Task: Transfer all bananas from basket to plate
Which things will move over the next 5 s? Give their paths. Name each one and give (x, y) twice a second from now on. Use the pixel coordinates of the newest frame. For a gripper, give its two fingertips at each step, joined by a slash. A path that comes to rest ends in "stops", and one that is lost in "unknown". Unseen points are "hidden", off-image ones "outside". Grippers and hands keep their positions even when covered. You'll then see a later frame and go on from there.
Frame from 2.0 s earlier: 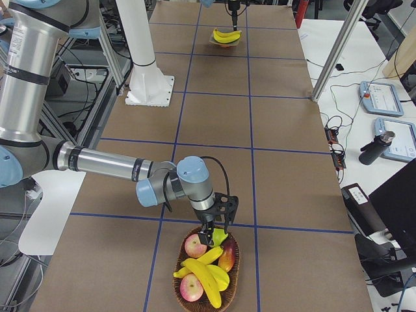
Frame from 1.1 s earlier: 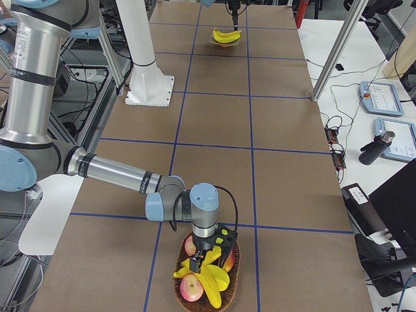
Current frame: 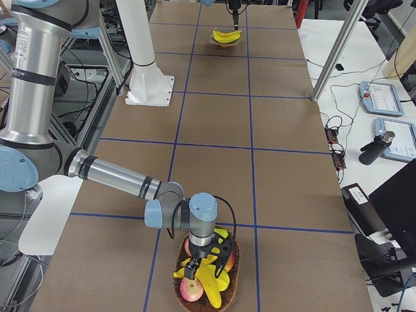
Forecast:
yellow banana: (205, 281) (206, 281) (207, 281) (210, 278) (215, 270) (220, 262) (238, 237) (254, 207) (262, 160) (270, 114) (262, 93)
robot's left gripper: (235, 24)/(235, 30) (235, 24)/(235, 29) (235, 23)/(235, 29) (235, 23)/(235, 29) (235, 23)/(235, 29) (235, 24)/(235, 30) (236, 25)/(236, 30) (242, 29)/(243, 34) (251, 35)/(254, 39) (254, 44)/(259, 47) (250, 52)/(256, 51)
robot's right gripper: (204, 258)/(193, 277) (205, 256)/(194, 276) (203, 259)/(193, 276) (200, 264)/(196, 274) (204, 260)/(200, 271) (211, 251)/(208, 261) (222, 233)/(219, 244) (247, 197)/(244, 207) (261, 152)/(259, 160) (263, 106)/(260, 113) (256, 81)/(252, 89)

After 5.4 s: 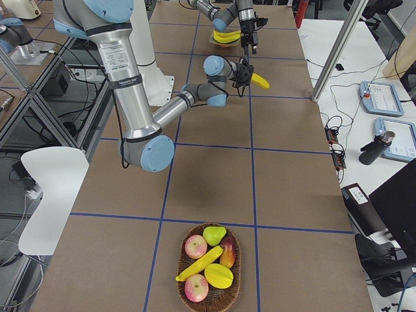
yellow banana: (256, 79) (250, 73) (246, 67) (243, 65) (241, 62) (240, 60) (240, 60) (239, 56) (238, 50) (236, 43) (234, 39)
robot's left gripper: (246, 55)/(253, 54) (241, 59)/(249, 57) (239, 61)/(247, 58) (238, 62)/(246, 60) (237, 63)/(245, 60) (238, 65)/(243, 62) (238, 65)/(242, 64) (238, 64)/(242, 63) (241, 54)/(244, 53) (240, 47)/(242, 48) (232, 39)/(234, 43)
robot's right gripper: (249, 72)/(246, 80) (240, 64)/(239, 72) (235, 62)/(235, 70) (232, 59)/(233, 66) (230, 56)/(231, 64) (230, 56)/(231, 64) (230, 53)/(232, 65) (230, 57)/(232, 74) (235, 76)/(236, 93) (238, 90)/(238, 107) (239, 98)/(239, 114)

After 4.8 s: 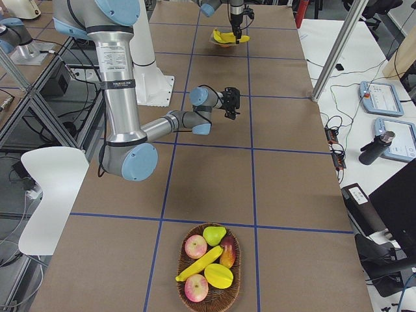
yellow banana: (235, 39) (232, 38) (228, 38) stops
robot's left gripper: (235, 41)/(237, 44) (230, 39)/(231, 42) (228, 39)/(229, 42) (226, 37)/(227, 41) (225, 35)/(227, 42) (227, 33)/(230, 42) (234, 35)/(236, 42) (235, 36)/(238, 43) (236, 38)/(238, 45) (235, 40)/(238, 47) (233, 43)/(236, 49)
robot's right gripper: (239, 96)/(239, 112) (240, 99)/(240, 115) (240, 99)/(240, 115) (240, 99)/(240, 115) (241, 99)/(240, 116) (241, 104)/(241, 120) (247, 128)/(247, 145) (255, 166)/(256, 186) (236, 204)/(239, 227) (207, 233)/(214, 256) (188, 247)/(198, 270)

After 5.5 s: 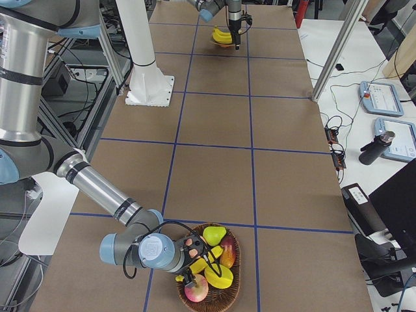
slender yellow banana: (200, 264) (200, 264) (200, 264) (200, 264) (200, 264) (205, 262) (210, 261) (237, 242) (259, 209) (265, 159) (259, 123)
robot's left gripper: (233, 43)/(236, 49) (233, 43)/(236, 50) (233, 44)/(236, 50) (233, 44)/(236, 50) (233, 44)/(236, 50) (233, 44)/(236, 50) (233, 44)/(236, 50) (232, 46)/(236, 51) (235, 48)/(238, 52) (242, 52)/(245, 56) (249, 57)/(251, 59)
robot's right gripper: (183, 254)/(193, 277) (182, 261)/(190, 279) (181, 265)/(188, 280) (179, 269)/(186, 283) (179, 271)/(184, 282) (181, 275)/(183, 278) (186, 272)/(187, 275) (206, 257)/(207, 261) (237, 220)/(239, 224) (247, 168)/(249, 171) (238, 124)/(239, 126)

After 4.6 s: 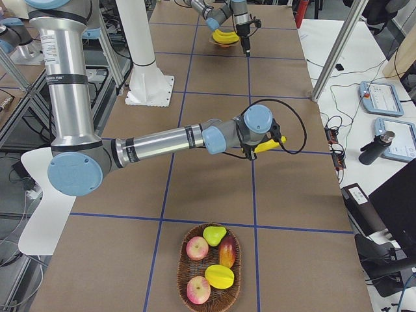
slender yellow banana: (266, 145) (255, 115) (247, 90) (246, 80) (244, 74) (243, 73) (242, 73) (242, 73) (242, 73) hidden (243, 35)
robot's left gripper: (244, 53)/(247, 57) (250, 58)/(252, 60) (252, 61)/(253, 62) (246, 66)/(247, 65) (243, 69)/(244, 67) (244, 72)/(245, 70) (243, 74)/(243, 71) (242, 76)/(241, 74) (240, 77)/(240, 76) (244, 71)/(245, 70) (249, 46)/(249, 46)
robot's right gripper: (245, 153)/(246, 156) (235, 115)/(236, 117) (226, 91)/(227, 93) (225, 79)/(226, 82) (225, 75)/(226, 77) (223, 74)/(224, 76) (223, 74)/(224, 76) (223, 73)/(224, 76) (223, 72)/(224, 76) (229, 65)/(234, 82) (239, 82)/(244, 97)

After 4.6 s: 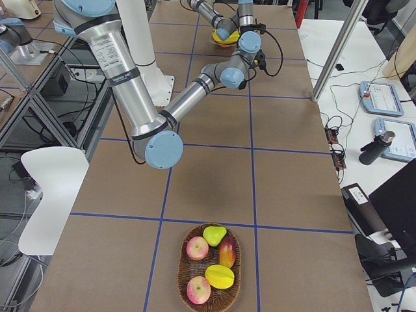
slender yellow banana: hidden (243, 35) (239, 34) (233, 32) (230, 31) stops
robot's left gripper: (247, 64)/(248, 63) (247, 41)/(247, 40) (240, 37)/(239, 36) (236, 34)/(235, 34) (232, 32)/(231, 32) (231, 32)/(230, 32) (232, 31)/(231, 31) (239, 23)/(239, 23) (246, 18)/(245, 20) (251, 12)/(249, 16) (255, 6)/(253, 11)
robot's right gripper: (232, 70)/(237, 86) (241, 84)/(245, 100) (242, 89)/(246, 104) (242, 90)/(246, 106) (242, 91)/(246, 106) (242, 90)/(246, 106) (242, 90)/(246, 105) (247, 94)/(251, 109) (255, 105)/(259, 121) (260, 134)/(262, 150) (254, 164)/(257, 182)

